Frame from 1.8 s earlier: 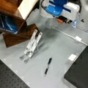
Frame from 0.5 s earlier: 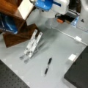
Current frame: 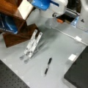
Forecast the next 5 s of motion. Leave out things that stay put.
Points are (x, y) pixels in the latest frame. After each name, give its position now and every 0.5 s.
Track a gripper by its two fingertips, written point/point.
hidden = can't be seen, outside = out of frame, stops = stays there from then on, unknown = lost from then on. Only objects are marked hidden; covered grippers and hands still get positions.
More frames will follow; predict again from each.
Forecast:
gripper: (41, 10)/(53, 16) (39, 6)/(51, 14) outside/(47, 9) outside/(43, 7) outside/(39, 4) outside/(38, 1) outside/(40, 0) outside outside outside outside

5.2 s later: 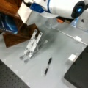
cream spiral notebook: (28, 9) (33, 14) (38, 21) (39, 30) (38, 33) (35, 34) (34, 35) (34, 38) (34, 39) (34, 40) (35, 38)
gripper: outside/(35, 0) (42, 5)/(43, 6) (45, 15)/(46, 16) (46, 25)/(47, 26) (45, 29)/(45, 29) (41, 29)/(42, 30) (40, 32)/(40, 32) (39, 35)/(40, 35) (40, 36)/(40, 36) (40, 36)/(41, 36) (41, 35)/(42, 35)

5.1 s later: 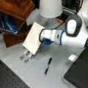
cream spiral notebook: (35, 38) (34, 40) (33, 42) (32, 44) (31, 45) stops
gripper: (41, 35)/(42, 35) (40, 34)/(42, 35) (39, 33)/(44, 35) (45, 33)/(52, 36) (55, 31)/(63, 36) (61, 30)/(69, 36) (68, 28)/(78, 35) (73, 26)/(84, 33) (75, 20)/(86, 25) (77, 20)/(87, 24) (76, 20)/(87, 25)

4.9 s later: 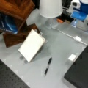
gripper: (77, 20)/(87, 24) (78, 23)/(84, 25) (80, 26)/(80, 26) (79, 29)/(79, 29) (75, 31)/(75, 31) (73, 32)/(73, 32) (73, 33)/(73, 33) (75, 35)/(75, 35) (76, 37)/(76, 37) (75, 38)/(75, 38) (75, 39)/(75, 39)

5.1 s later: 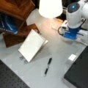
gripper: (75, 38)/(75, 39) (77, 36)/(77, 36) (79, 34)/(79, 34) (81, 34)/(81, 34) (80, 32)/(84, 34) (77, 31)/outside (74, 32)/(87, 36) (68, 36)/(81, 40) (66, 41)/(78, 44) (64, 48)/(75, 50) (66, 54)/(75, 56)

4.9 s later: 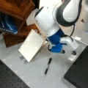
black lid with white handle: (80, 71) (80, 71) (80, 71) (80, 71) (80, 71) (80, 71) (80, 71) (81, 71) (82, 70) (83, 70) (85, 70)
gripper: (65, 53)/(74, 54) (67, 57)/(75, 58) (69, 58)/(77, 58) (69, 58)/(78, 58) (70, 59)/(78, 58) (72, 59)/(76, 59) (74, 59)/(74, 59) (74, 59)/(75, 59) (75, 58)/(76, 58) (79, 55)/(80, 55) (84, 53)/(85, 53)

